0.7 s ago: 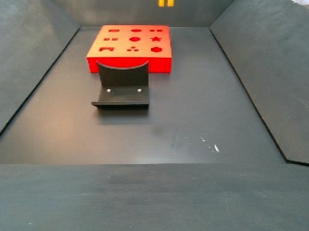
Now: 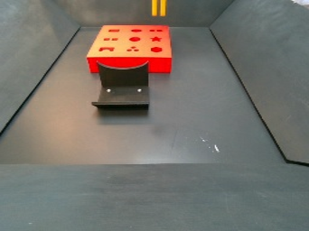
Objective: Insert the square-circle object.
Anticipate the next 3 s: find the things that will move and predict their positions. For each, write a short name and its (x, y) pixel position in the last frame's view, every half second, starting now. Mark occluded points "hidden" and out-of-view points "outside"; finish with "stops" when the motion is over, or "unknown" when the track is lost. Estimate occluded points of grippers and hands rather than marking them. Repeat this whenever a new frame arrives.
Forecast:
yellow two-pronged peg: (159, 4) (154, 7) (153, 10) (155, 11) (155, 12) (156, 13) (152, 14)

